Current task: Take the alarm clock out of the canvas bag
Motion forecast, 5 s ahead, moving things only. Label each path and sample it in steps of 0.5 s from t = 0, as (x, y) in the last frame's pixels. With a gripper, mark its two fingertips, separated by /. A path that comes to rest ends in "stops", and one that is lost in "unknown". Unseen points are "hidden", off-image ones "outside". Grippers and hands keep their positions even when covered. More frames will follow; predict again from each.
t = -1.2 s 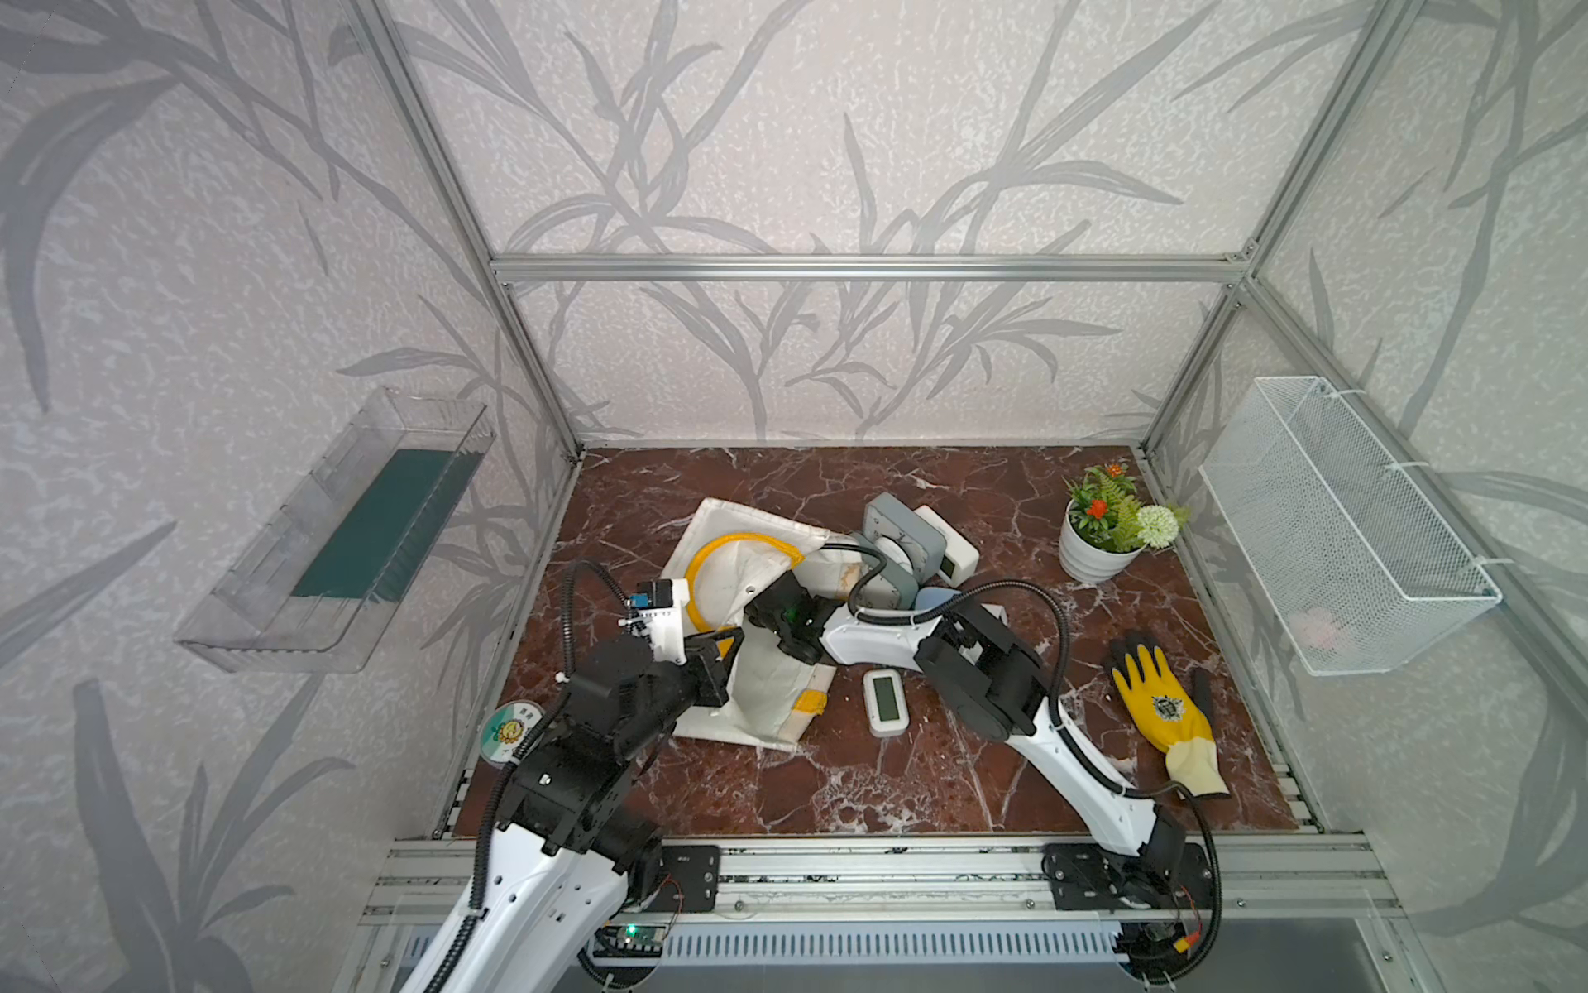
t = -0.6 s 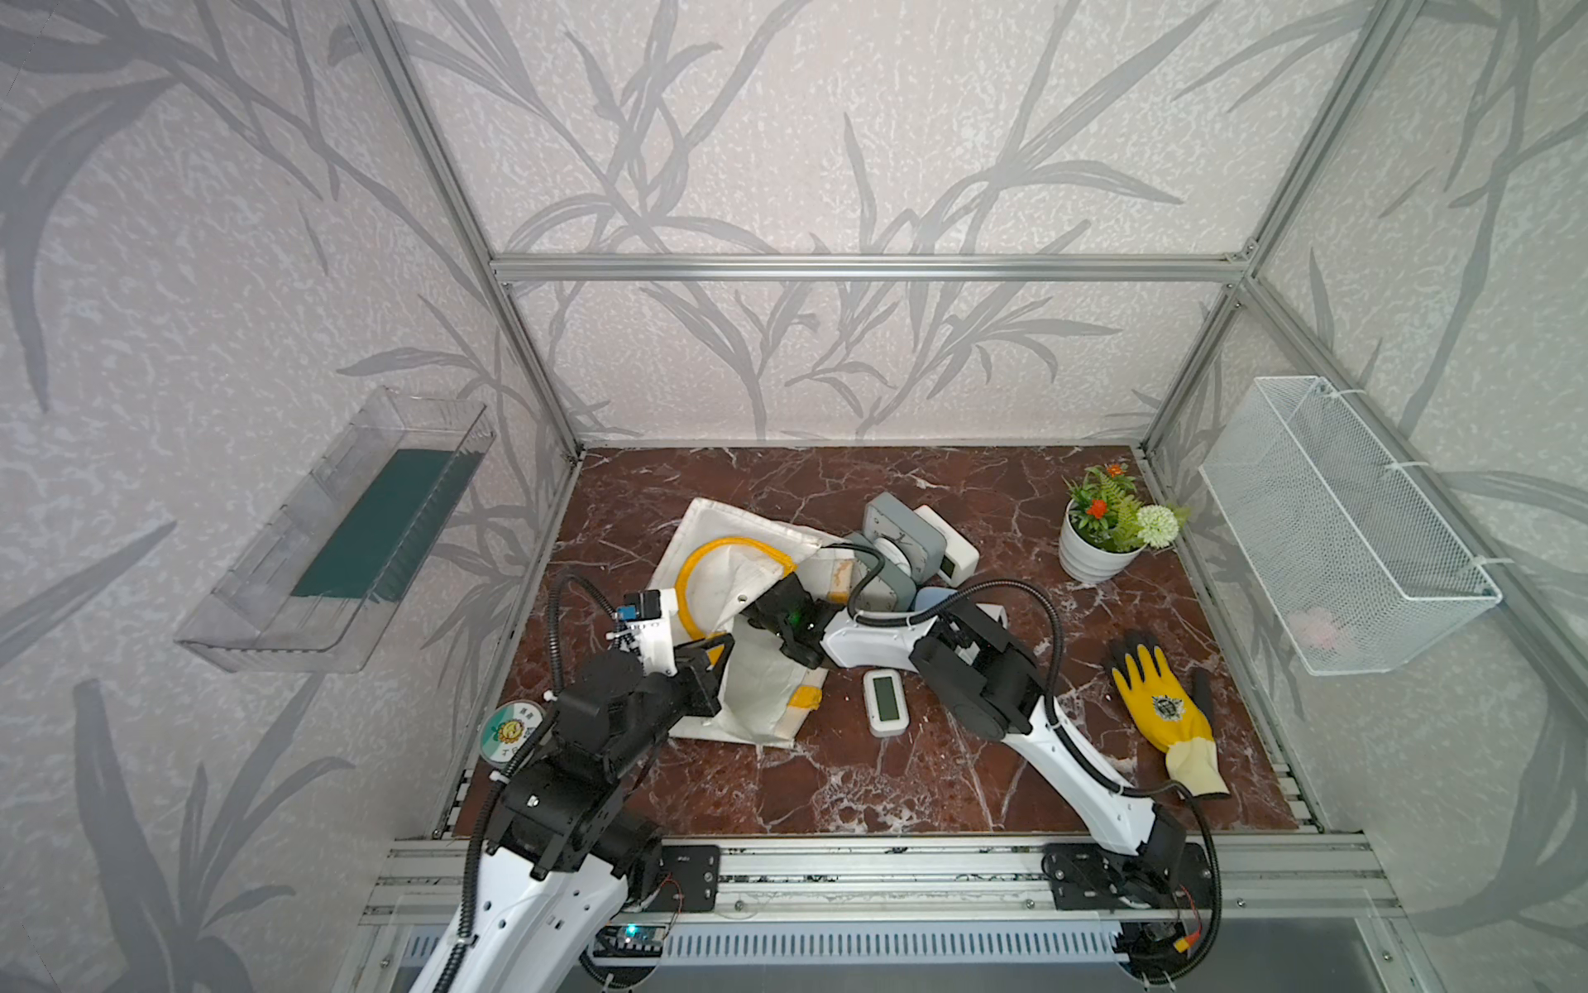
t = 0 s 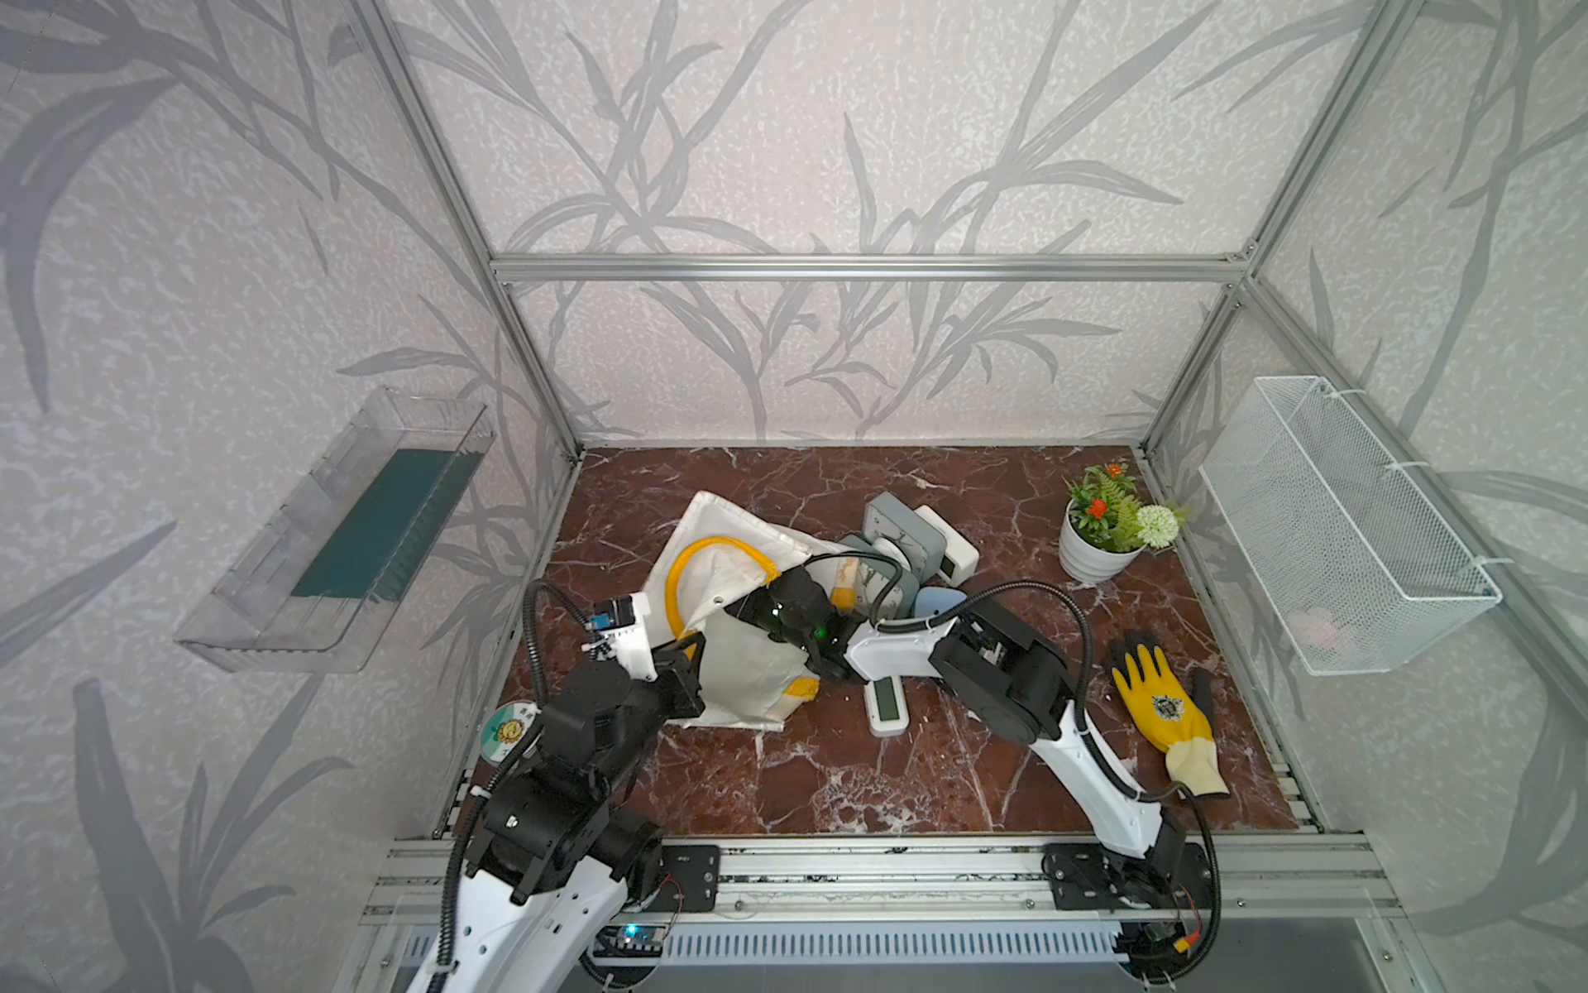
white canvas bag with yellow handles: (742, 611) (730, 611) (724, 598) (702, 590) (703, 584) (705, 581) (701, 579) (697, 577) (696, 578) (712, 558) (719, 564)
small white alarm clock: hidden (732, 588) (752, 581) (830, 626) (834, 649) (825, 659) stops
robot's left gripper: (697, 636)/(700, 636) (678, 614)/(681, 614) (672, 592)/(674, 591) (634, 564)/(637, 563) (635, 548)/(638, 547) (633, 545)/(636, 544) (634, 540)/(637, 539) (635, 538)/(638, 536) (637, 540)/(640, 539) (649, 553)/(651, 551) (646, 562)/(678, 543)
robot's right gripper: (715, 576)/(729, 583) (709, 579)/(721, 585) (739, 582)/(751, 578) (833, 634)/(849, 619) (827, 667)/(844, 654) (807, 665)/(835, 645) (796, 654)/(830, 637) (764, 644)/(789, 644) (760, 609)/(762, 610) (763, 523)/(765, 525) (767, 519)/(780, 526)

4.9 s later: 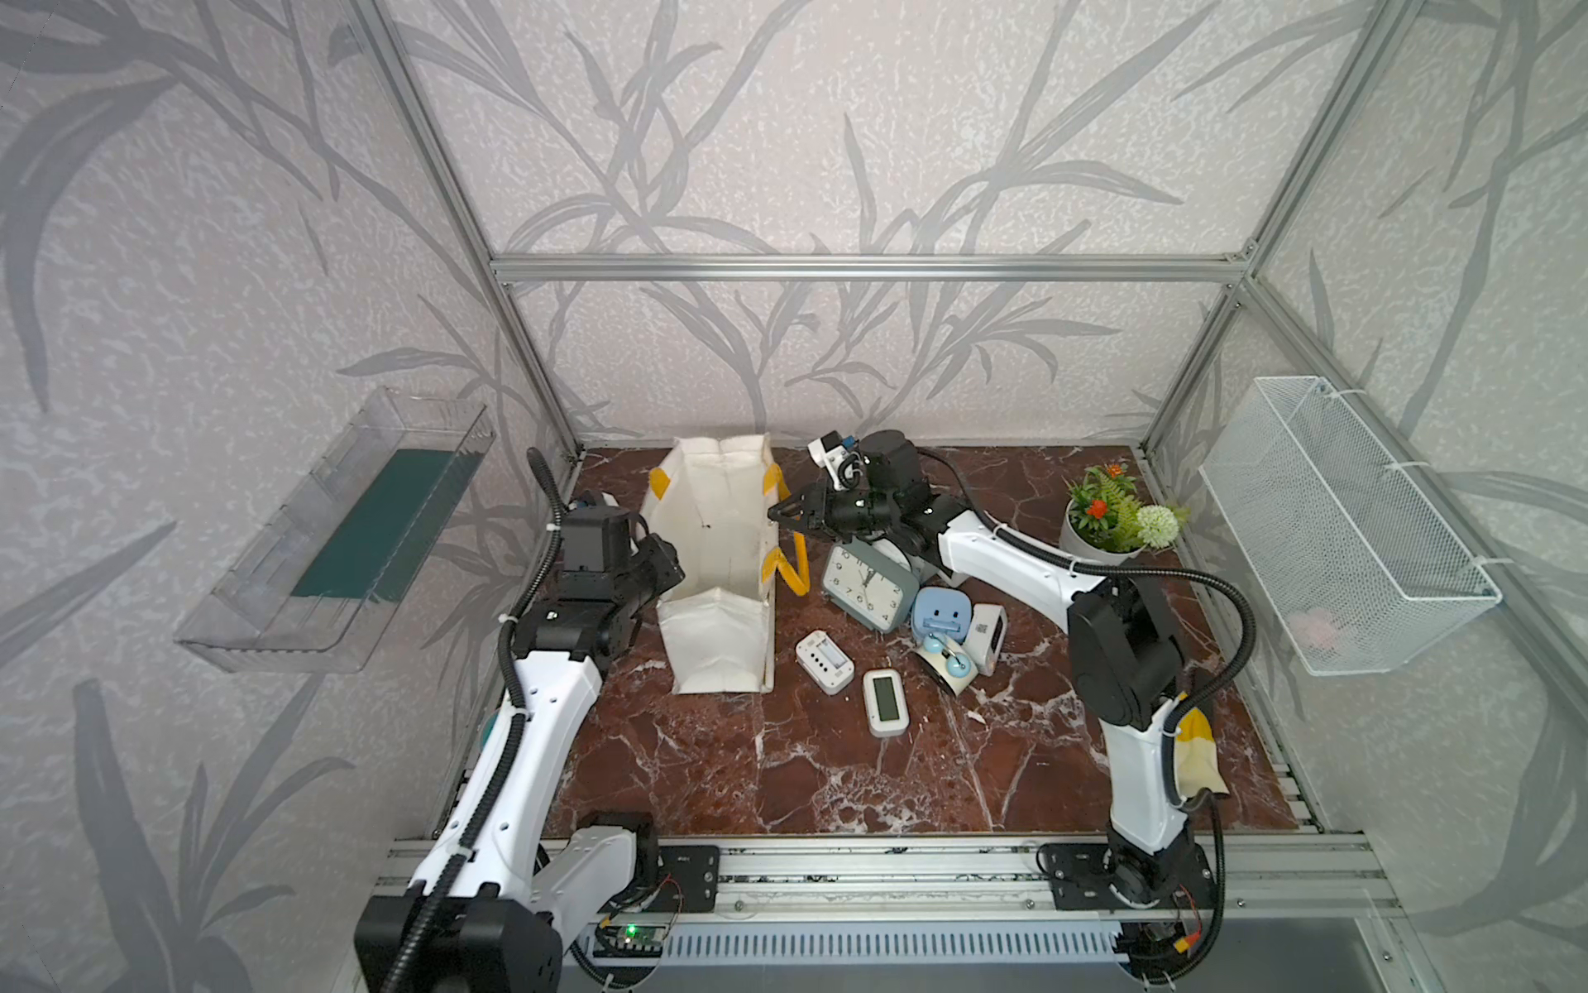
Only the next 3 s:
robot's left gripper: (649, 561)/(670, 548) (606, 558)/(667, 525) (512, 630)/(575, 577) (537, 665)/(595, 624) (560, 631)/(619, 599) (583, 592)/(643, 569) (603, 587)/(663, 571)
robot's right gripper: (766, 514)/(775, 520) (785, 516)/(814, 525) (955, 518)/(1014, 501) (1016, 588)/(1079, 577) (1026, 596)/(1087, 590) (1017, 589)/(1078, 583) (1017, 585)/(1077, 579)

